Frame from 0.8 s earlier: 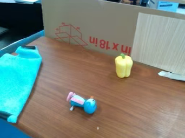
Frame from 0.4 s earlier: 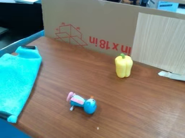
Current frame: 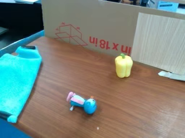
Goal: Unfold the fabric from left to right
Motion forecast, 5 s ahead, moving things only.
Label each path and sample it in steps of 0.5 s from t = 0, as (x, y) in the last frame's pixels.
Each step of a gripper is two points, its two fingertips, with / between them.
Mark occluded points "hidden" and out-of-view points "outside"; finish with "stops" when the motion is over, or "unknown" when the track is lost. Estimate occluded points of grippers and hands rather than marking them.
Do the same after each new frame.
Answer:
black robot gripper: outside outside outside outside outside outside outside outside (0, 59)/(1, 57) (0, 61)/(2, 59) (0, 64)/(2, 62)

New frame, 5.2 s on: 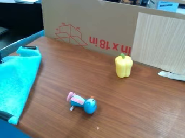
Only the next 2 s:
turquoise cloth: (16, 82) (18, 80) (20, 79) (23, 79) (27, 78)
black robot gripper: (0, 64)/(2, 63) outside outside outside (56, 68)/(61, 66)

